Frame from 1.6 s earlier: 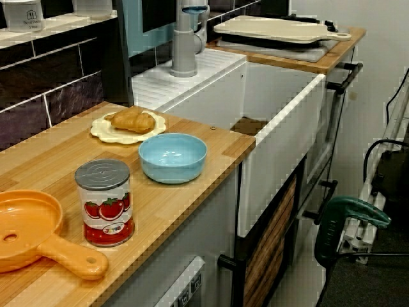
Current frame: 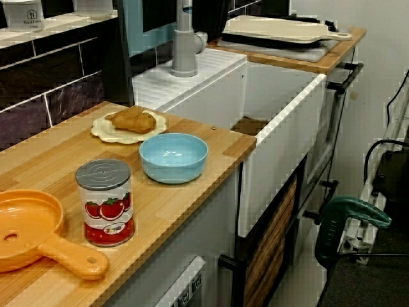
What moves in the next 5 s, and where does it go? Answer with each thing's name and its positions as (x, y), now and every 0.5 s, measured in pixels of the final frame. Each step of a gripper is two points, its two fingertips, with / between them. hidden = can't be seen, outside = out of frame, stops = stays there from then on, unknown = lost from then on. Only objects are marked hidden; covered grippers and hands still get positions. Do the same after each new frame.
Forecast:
black robot gripper: (206, 42)/(210, 39) (181, 72)/(186, 68) (157, 102)/(162, 98) (158, 102)/(163, 98) (160, 102)/(165, 98) (154, 119)/(159, 115) (158, 127)/(163, 123) (162, 135)/(167, 131) (166, 143)/(171, 139) (169, 152)/(174, 148) (171, 156)/(176, 151)

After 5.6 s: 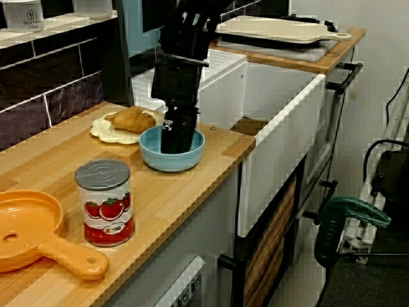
light blue bowl: (171, 148) (181, 143) (192, 138) (196, 136) (196, 136) (196, 136) (196, 136) (196, 136) (196, 136) (186, 136) (171, 136)
black robot gripper: (173, 159)/(178, 154) (179, 148)/(184, 144) (185, 137)/(190, 133) (177, 131)/(186, 123) (158, 129)/(175, 112) (165, 131)/(182, 116) (173, 134)/(188, 120) (179, 140)/(193, 126) (178, 158)/(192, 137) (170, 162)/(181, 144) (158, 157)/(164, 148)

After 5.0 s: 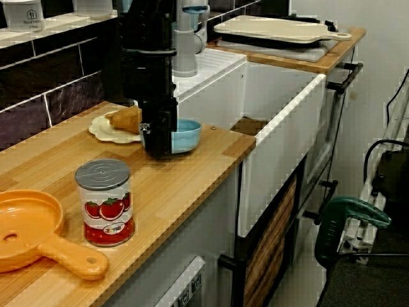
light blue bowl: (171, 136) (136, 125) (114, 136) (112, 149) (114, 156) stops
black robot gripper: (158, 157)/(164, 148) (121, 144)/(129, 136) (97, 154)/(108, 146) (96, 166)/(106, 157) (98, 172)/(115, 159) (98, 166)/(118, 149) (98, 159)/(120, 140) (100, 149)/(122, 129) (101, 139)/(123, 118) (130, 145)/(151, 124) (160, 151)/(178, 130)

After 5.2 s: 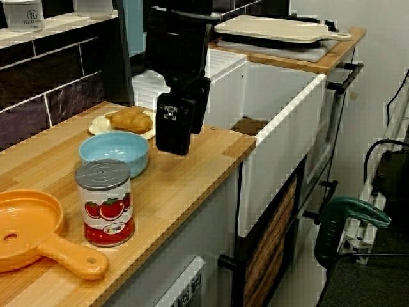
tomato can: (105, 202) (105, 202) (105, 202) (105, 202) (105, 202) (103, 202) (99, 201) (89, 200) (80, 198) (70, 197) (61, 196)
orange toy frying pan: (35, 235) (35, 235) (35, 235) (35, 235) (35, 235) (35, 235) (34, 235) (31, 235) (29, 235) (25, 236) (20, 237)
black robot gripper: (171, 153)/(189, 133) (155, 182)/(175, 160) (138, 211)/(160, 186) (131, 223)/(153, 198) (129, 226)/(150, 199) (124, 232)/(145, 204) (117, 234)/(139, 205) (108, 228)/(130, 201) (98, 223)/(122, 197) (87, 218)/(112, 193) (89, 206)/(112, 181)

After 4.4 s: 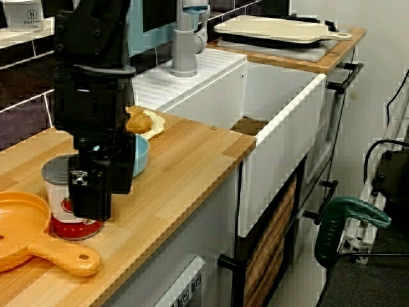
tomato can: (73, 197) (61, 196) stops
black robot gripper: (91, 219)/(115, 193) (83, 211)/(107, 186) (112, 184)/(133, 162) (141, 156)/(158, 139) (146, 139)/(163, 124) (146, 124)/(163, 112) (145, 109)/(163, 99) (135, 112)/(155, 99) (125, 114)/(148, 99) (124, 118)/(149, 102) (128, 123)/(155, 107)

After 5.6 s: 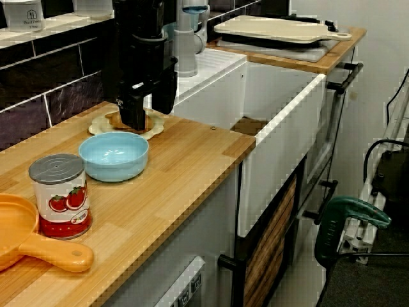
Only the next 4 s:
golden brown toy chicken piece: (130, 120) (130, 120) (130, 120) (130, 120) (130, 120) (129, 121) (129, 115) (129, 107) (129, 99)
black robot gripper: (132, 129)/(162, 113) (134, 131)/(163, 116) (134, 134)/(161, 119) (134, 137)/(160, 121) (135, 137)/(158, 123) (137, 137)/(157, 124) (139, 132)/(159, 119) (140, 125)/(161, 112) (142, 118)/(163, 106)

